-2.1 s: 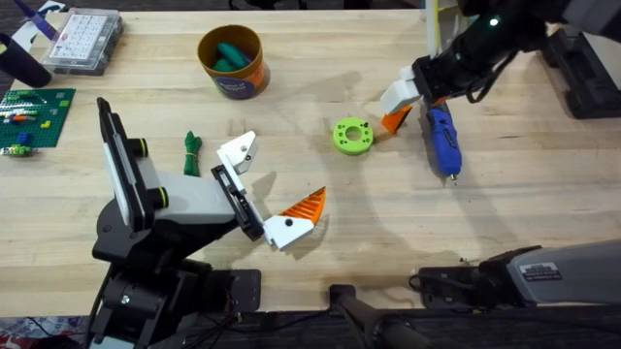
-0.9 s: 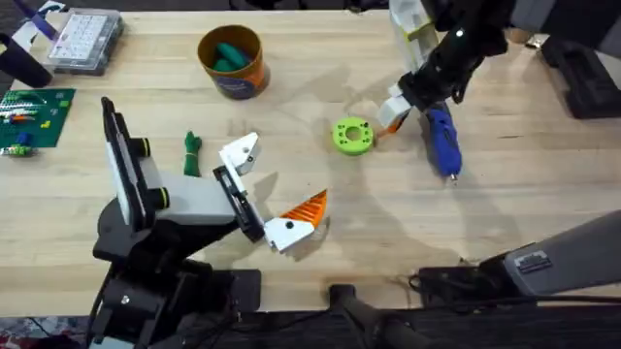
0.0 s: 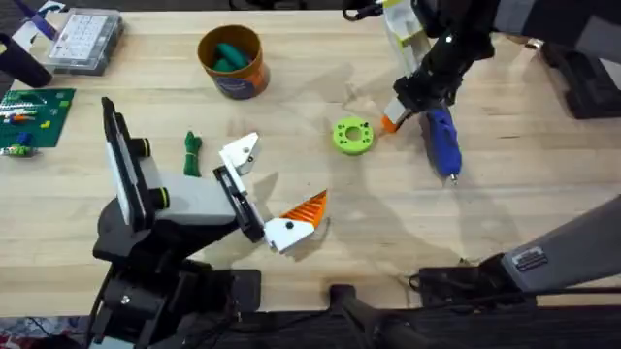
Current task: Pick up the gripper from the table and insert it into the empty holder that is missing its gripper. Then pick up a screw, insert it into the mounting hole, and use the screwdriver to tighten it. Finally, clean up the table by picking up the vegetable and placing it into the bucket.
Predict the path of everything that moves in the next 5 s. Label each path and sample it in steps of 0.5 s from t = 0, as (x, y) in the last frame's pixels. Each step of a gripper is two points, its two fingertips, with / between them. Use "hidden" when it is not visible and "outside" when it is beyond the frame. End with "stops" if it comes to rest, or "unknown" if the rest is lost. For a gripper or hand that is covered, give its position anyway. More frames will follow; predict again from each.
orange ribbed gripper finger: (396, 118) (396, 118) (406, 84) (401, 53) (370, 50) (355, 53) (352, 52) (351, 51) (329, 104) (302, 134) (297, 142)
robot's right gripper: (397, 121)/(404, 117) (400, 119)/(400, 119) (413, 88)/(413, 88) (418, 55)/(418, 55) (379, 57)/(379, 57) (364, 58)/(364, 58) (367, 32)/(367, 32) (366, 59)/(366, 59) (344, 107)/(344, 107) (317, 135)/(317, 135) (315, 143)/(315, 143)

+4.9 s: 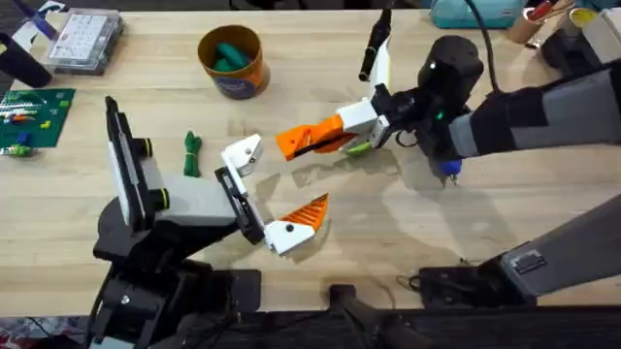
orange ribbed gripper finger: (297, 142) (299, 144) (293, 148) (289, 153) (287, 154) (284, 159) (283, 157) (283, 156) (281, 156) (278, 158) (274, 157)
robot's right gripper: (314, 141)/(314, 141) (315, 145)/(315, 145) (311, 149)/(311, 149) (307, 153)/(307, 153) (306, 154)/(306, 154) (302, 159)/(302, 159) (301, 157)/(301, 157) (301, 157)/(301, 157) (299, 158)/(299, 158) (296, 157)/(296, 157) (292, 158)/(292, 158)

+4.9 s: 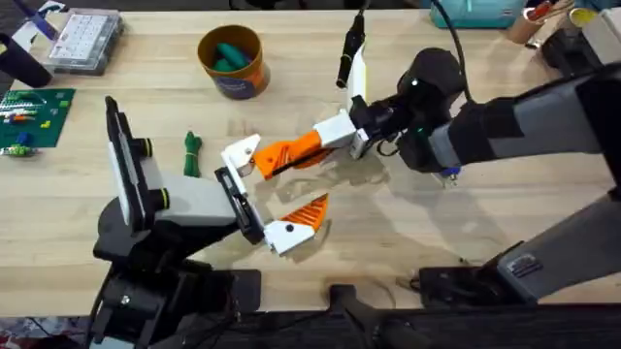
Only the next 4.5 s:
orange ribbed gripper finger: (275, 157) (272, 156) (269, 155) (266, 154) (260, 151) (259, 150) (262, 152) stops
robot's right gripper: (293, 158)/(293, 158) (291, 155)/(291, 155) (287, 159)/(287, 159) (282, 152)/(282, 152) (274, 148)/(274, 148) (265, 150)/(265, 150) (262, 147)/(265, 156) (257, 141)/(266, 165) (309, 88)/(313, 125) (365, 81)/(388, 104)

